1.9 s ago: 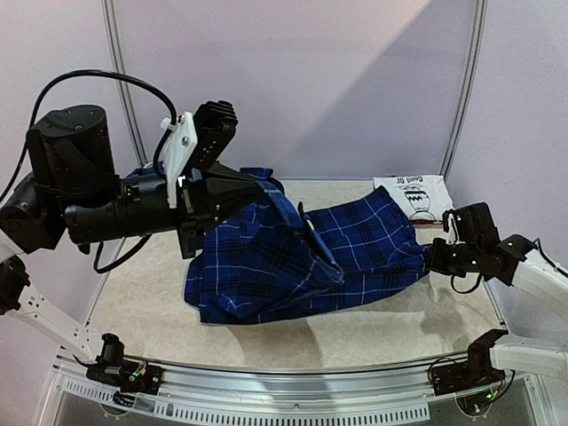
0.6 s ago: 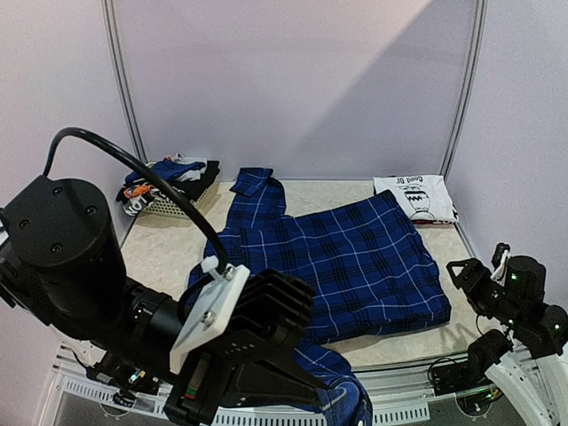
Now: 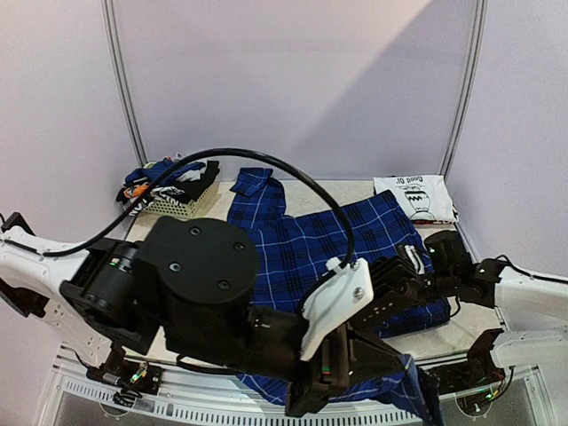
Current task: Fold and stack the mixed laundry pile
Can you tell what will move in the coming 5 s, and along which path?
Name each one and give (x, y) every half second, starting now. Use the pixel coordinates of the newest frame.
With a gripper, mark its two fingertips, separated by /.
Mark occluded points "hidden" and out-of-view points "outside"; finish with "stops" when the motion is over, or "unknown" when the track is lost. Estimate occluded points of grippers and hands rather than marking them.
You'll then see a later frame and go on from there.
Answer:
blue plaid shirt: (311, 282) (308, 278) (305, 275) (304, 275) (304, 277) (304, 277) (305, 275) (307, 269) (307, 261) (300, 250) (303, 252)
robot's left gripper: (406, 364)/(406, 364) (357, 263)/(357, 263) (271, 173)/(271, 173) (261, 181)/(261, 181) (262, 190)/(262, 190) (257, 189)/(257, 189) (258, 188)/(258, 188) (263, 179)/(263, 179) (270, 149)/(270, 149) (241, 116)/(241, 116) (258, 134)/(258, 134)
robot's right gripper: (374, 294)/(381, 297) (338, 340)/(339, 340) (351, 271)/(373, 271) (418, 281)/(447, 295) (439, 302)/(459, 319) (435, 304)/(450, 315) (437, 311)/(437, 311) (452, 296)/(452, 296) (449, 271)/(449, 271) (436, 242)/(436, 242) (427, 237)/(427, 237)

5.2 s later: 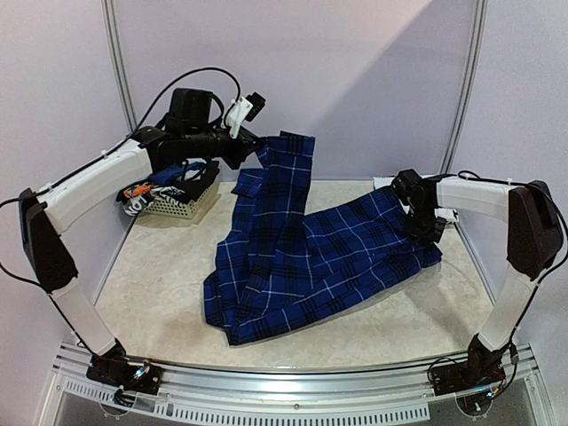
blue plaid shirt: (304, 252) (304, 253) (304, 254) (305, 260) (298, 265) stops
robot's left gripper: (262, 144)/(262, 144) (262, 147)/(262, 147) (272, 153)/(272, 153) (301, 173)/(301, 173) (288, 179)/(288, 179) (342, 213)/(342, 213) (377, 239)/(380, 240) (315, 228)/(351, 239) (242, 251)/(264, 259) (238, 262)/(252, 266) (235, 278)/(244, 280)
robot's right gripper: (423, 236)/(429, 238) (404, 213)/(435, 221) (373, 261)/(395, 262) (371, 274)/(399, 277) (359, 291)/(392, 293) (407, 253)/(440, 264) (422, 261)/(455, 273) (389, 263)/(415, 275) (349, 288)/(368, 302) (349, 304)/(366, 318) (349, 299)/(361, 311)

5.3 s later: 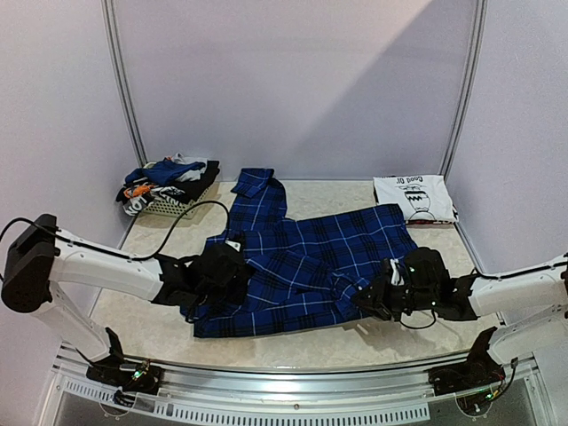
robot's left gripper: (238, 280)/(246, 282) (240, 286)/(246, 287) (234, 289)/(240, 291) (222, 275)/(232, 277) (217, 281)/(227, 284) (205, 292)/(234, 296) (196, 316)/(222, 319) (214, 322)/(225, 322) (205, 316)/(205, 316) (199, 314)/(199, 314) (198, 316)/(198, 316)
robot's right gripper: (351, 299)/(357, 305) (359, 292)/(359, 292) (411, 258)/(411, 258) (407, 249)/(407, 249) (415, 290)/(415, 290) (414, 287)/(415, 287) (418, 279)/(420, 279) (418, 280)/(426, 281) (420, 286)/(432, 293) (412, 300)/(420, 304) (415, 306)/(416, 307)

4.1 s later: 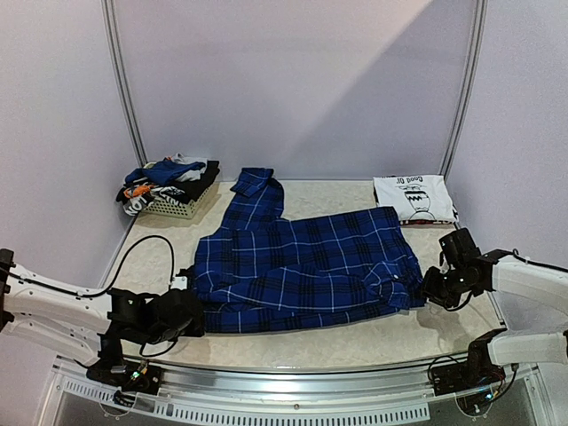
blue plaid shirt: (296, 264) (296, 264) (295, 264) (294, 262) (293, 262) (292, 265) (290, 267) (296, 272) (304, 281) (305, 287) (305, 287)
robot's left gripper: (202, 316)/(202, 316) (199, 315)/(199, 315) (198, 316)/(198, 316) (188, 303)/(188, 303) (183, 308)/(183, 308) (172, 289)/(188, 289) (222, 286)/(230, 287) (230, 297)/(236, 298) (240, 319)/(248, 321) (213, 267)/(240, 274) (213, 228)/(231, 229)
robot's right gripper: (418, 291)/(430, 297) (411, 299)/(419, 304) (415, 307)/(415, 307) (421, 301)/(421, 302) (424, 299)/(432, 304) (406, 260)/(416, 265) (355, 280)/(362, 282) (359, 292)/(366, 293) (387, 308)/(397, 310) (376, 253)/(395, 255) (371, 256)/(391, 256)

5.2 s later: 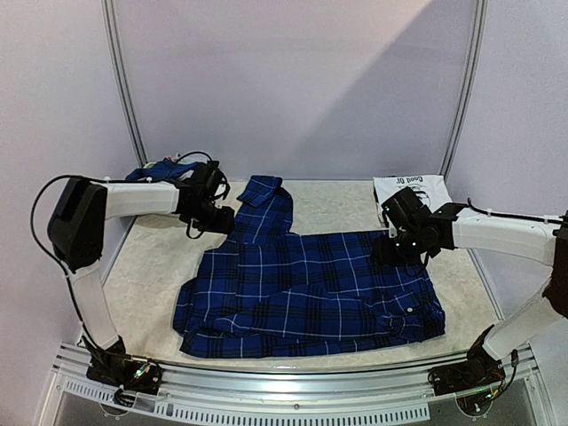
blue plaid shirt: (305, 287) (304, 285) (304, 283) (301, 279) stops
robot's left gripper: (218, 227)/(233, 228) (226, 235)/(236, 236) (238, 225)/(238, 225) (224, 220)/(238, 223) (230, 219)/(237, 221) (236, 221)/(236, 221) (231, 217)/(231, 217) (231, 217)/(231, 217) (231, 218)/(231, 218) (229, 204)/(229, 204) (224, 204)/(224, 204)
robot's right gripper: (372, 258)/(392, 258) (373, 261)/(393, 261) (373, 261)/(393, 261) (372, 260)/(392, 260) (374, 248)/(393, 249) (376, 216)/(399, 222) (389, 220)/(409, 225) (394, 225)/(410, 229) (395, 229)/(396, 229) (397, 221)/(397, 221) (404, 220)/(404, 220)

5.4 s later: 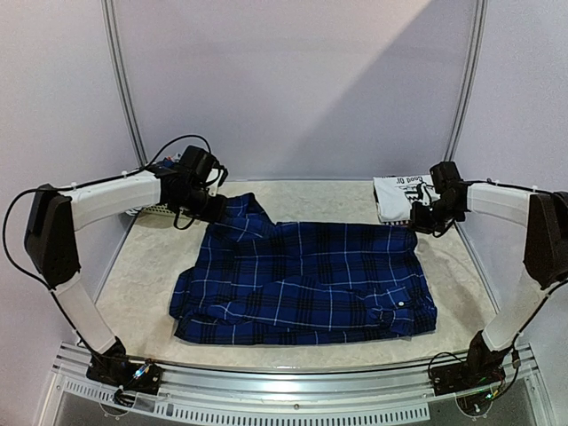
blue plaid shirt: (300, 280) (298, 287) (297, 290) (296, 292) (294, 293) (294, 294) (294, 294) (294, 294) (295, 289) stops
robot's left gripper: (221, 216)/(221, 216) (220, 236)/(220, 236) (217, 253)/(217, 253) (220, 264)/(220, 264) (216, 269)/(216, 269) (208, 270)/(208, 270) (211, 274)/(211, 274) (212, 276)/(212, 276) (212, 281)/(212, 281) (214, 284)/(214, 284) (205, 263)/(228, 272)
robot's right gripper: (409, 227)/(409, 227) (412, 243)/(414, 244) (414, 246)/(425, 250) (399, 236)/(413, 242) (365, 261)/(377, 264) (378, 264)/(394, 266) (395, 249)/(408, 252) (396, 255)/(399, 256) (404, 237)/(404, 237) (400, 235)/(403, 235) (381, 230)/(388, 231)

